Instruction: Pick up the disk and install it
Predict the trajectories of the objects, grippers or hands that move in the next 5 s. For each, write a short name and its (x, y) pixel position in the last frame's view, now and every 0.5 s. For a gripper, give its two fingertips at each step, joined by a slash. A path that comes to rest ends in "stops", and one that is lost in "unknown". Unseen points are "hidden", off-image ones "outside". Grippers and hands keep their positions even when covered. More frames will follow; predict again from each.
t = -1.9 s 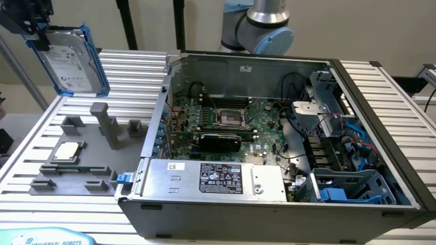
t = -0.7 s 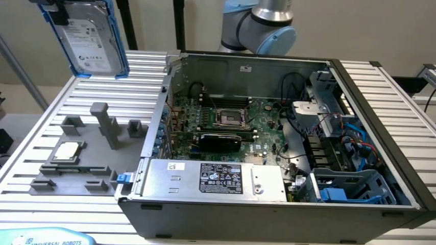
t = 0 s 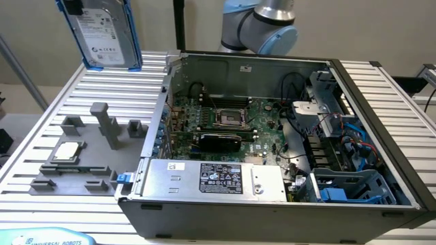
hard disk in blue caddy: (102, 28) (114, 27) (126, 25) (138, 26) (150, 27) (162, 28) (177, 30) (193, 33) (205, 35) (219, 38) (234, 42)
black two-finger gripper: (76, 13)/(79, 7) (88, 11)/(91, 5) (101, 9)/(104, 3) (113, 9)/(116, 3) (127, 10)/(129, 4) (140, 12)/(142, 6) (156, 14)/(157, 9) (171, 17)/(172, 11) (184, 19)/(185, 13) (199, 22)/(199, 16) (215, 25)/(215, 19)

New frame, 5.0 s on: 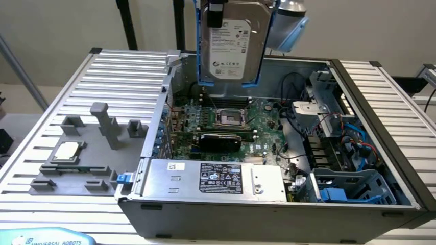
hard disk in blue caddy: (234, 42) (251, 46) (267, 50) (281, 54) (293, 59) (306, 64) (318, 70) (330, 76) (342, 82) (353, 89) (364, 96)
black two-finger gripper: (215, 25)/(215, 19) (232, 30)/(232, 23) (249, 34)/(248, 27) (264, 39)/(263, 32) (277, 45)/(276, 38) (290, 51)/(288, 44) (302, 58)/(300, 50) (315, 64)/(312, 56) (328, 71)/(325, 63) (341, 79)/(338, 71) (355, 88)/(350, 79)

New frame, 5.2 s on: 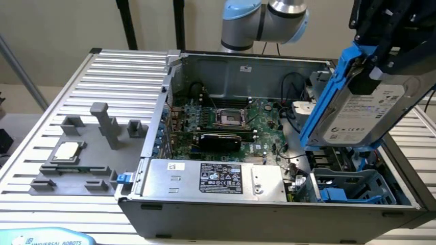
hard disk in blue caddy: (368, 99) (378, 108) (388, 117) (398, 126) (399, 129) (397, 131) (396, 132) (394, 133) (388, 138) (384, 141) (381, 143)
black two-finger gripper: (360, 91)/(356, 82) (376, 101)/(370, 92) (391, 111)/(385, 101) (406, 121)/(400, 111) (407, 123)/(401, 114) (405, 124)/(399, 115) (403, 126)/(398, 116) (401, 127)/(396, 118) (393, 132)/(388, 124) (387, 137)/(383, 128) (384, 139)/(379, 130)

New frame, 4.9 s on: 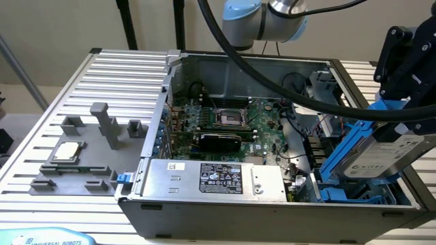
hard disk in blue caddy: (381, 143) (380, 143) (380, 144) (378, 145) (376, 146) (375, 147) stops
black two-finger gripper: (384, 139)/(379, 130) (384, 139)/(379, 130) (383, 140)/(378, 131) (381, 141)/(376, 132) (379, 142)/(374, 133) (377, 143)/(372, 134) stops

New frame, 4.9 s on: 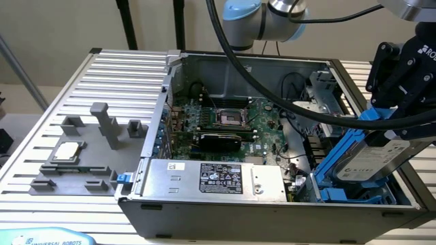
hard disk in blue caddy: (373, 148) (373, 148) (373, 148) (373, 149) (372, 150) (371, 151) (370, 151) (368, 153) (367, 154) (365, 155) (363, 157)
black two-finger gripper: (375, 144)/(371, 135) (375, 144)/(371, 135) (375, 144)/(371, 135) (375, 144)/(371, 135) (374, 145)/(369, 136) (373, 146)/(368, 137) (372, 147)/(367, 139) (370, 149)/(365, 140) (367, 151)/(363, 142) (365, 152)/(361, 143) (362, 154)/(358, 145)

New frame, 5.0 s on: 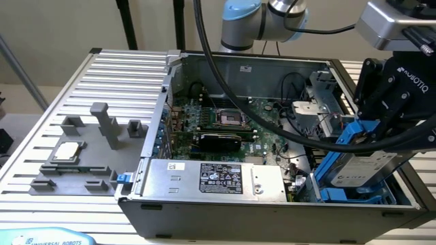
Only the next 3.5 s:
hard disk in blue caddy: (363, 157) (361, 158) (359, 160) (358, 162) (358, 163) (357, 164) stops
black two-finger gripper: (362, 154)/(358, 145) (360, 156)/(356, 147) (358, 158)/(354, 149) (357, 159)/(353, 150) (356, 160)/(352, 151) (356, 161)/(352, 153) (356, 163)/(352, 154) (356, 165)/(352, 156)

